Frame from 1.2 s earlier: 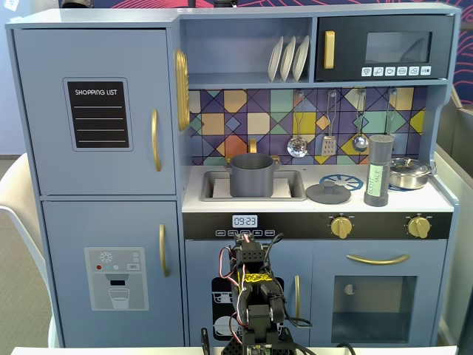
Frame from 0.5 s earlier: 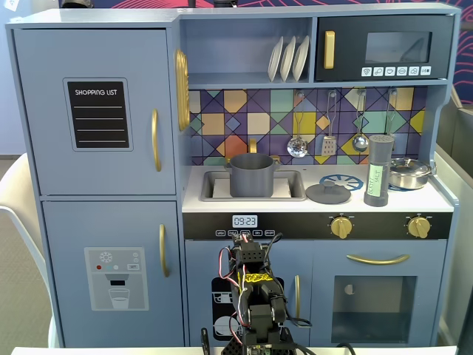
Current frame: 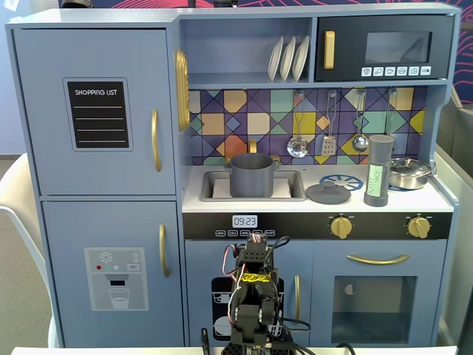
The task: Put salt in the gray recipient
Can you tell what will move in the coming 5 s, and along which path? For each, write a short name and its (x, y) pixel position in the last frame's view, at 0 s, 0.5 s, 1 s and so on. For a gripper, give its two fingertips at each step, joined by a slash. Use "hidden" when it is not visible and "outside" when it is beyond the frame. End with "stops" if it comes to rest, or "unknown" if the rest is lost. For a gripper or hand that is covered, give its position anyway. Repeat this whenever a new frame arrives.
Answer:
gray salt shaker with green label: (378, 170) (378, 170) (378, 170) (378, 170) (378, 170) (374, 160) (323, 139) (267, 125) (250, 123) (232, 121) (229, 123)
black robot gripper: (256, 265)/(262, 265) (306, 263)/(312, 267) (352, 201)/(365, 201) (364, 176)/(385, 178) (368, 169)/(395, 170) (365, 157)/(392, 158) (317, 133)/(330, 145) (266, 115)/(265, 137) (253, 114)/(246, 135) (239, 112)/(228, 132) (237, 114)/(223, 132)

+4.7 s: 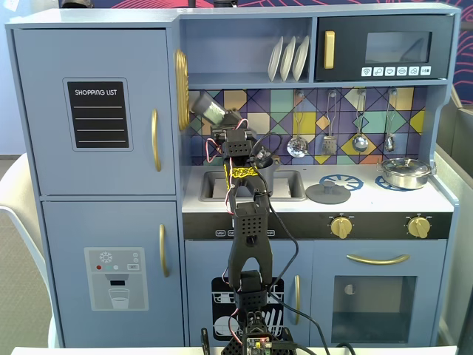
gray salt shaker with green label: (225, 121) (231, 124) (241, 136) (287, 119) (344, 124) (367, 148) (372, 163) (374, 169) stops
black robot gripper: (234, 112)/(221, 131) (239, 115)/(225, 133) (249, 128)/(233, 143) (284, 111)/(289, 130) (334, 122)/(357, 125) (356, 146)/(384, 144) (362, 160)/(389, 159) (364, 165)/(392, 164) (366, 171)/(396, 171) (345, 188)/(373, 189) (293, 223)/(309, 223)

